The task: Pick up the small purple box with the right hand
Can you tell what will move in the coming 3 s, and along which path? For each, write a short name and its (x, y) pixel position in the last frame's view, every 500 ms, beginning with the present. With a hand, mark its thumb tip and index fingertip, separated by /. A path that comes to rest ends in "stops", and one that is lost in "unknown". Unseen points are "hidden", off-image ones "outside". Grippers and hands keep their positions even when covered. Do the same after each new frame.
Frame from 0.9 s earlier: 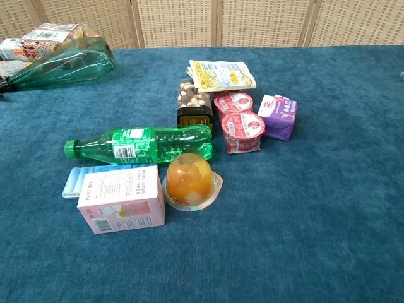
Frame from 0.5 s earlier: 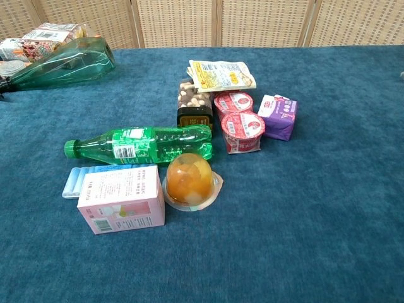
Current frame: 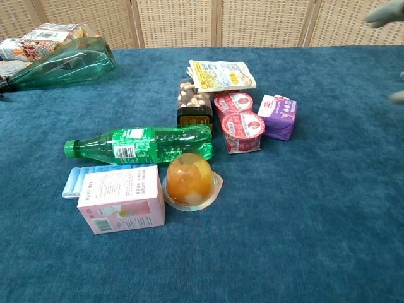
small purple box: (278, 117) (278, 117) (278, 117) (279, 116) (289, 101) (315, 44) (330, 8)
five-fingered robot hand: (389, 98)/(365, 19) (301, 111)/(279, 51) (286, 123)/(265, 74) (278, 127)/(262, 83) (288, 109)/(278, 78) (316, 51)/(307, 21) (334, 9)/(324, 0)

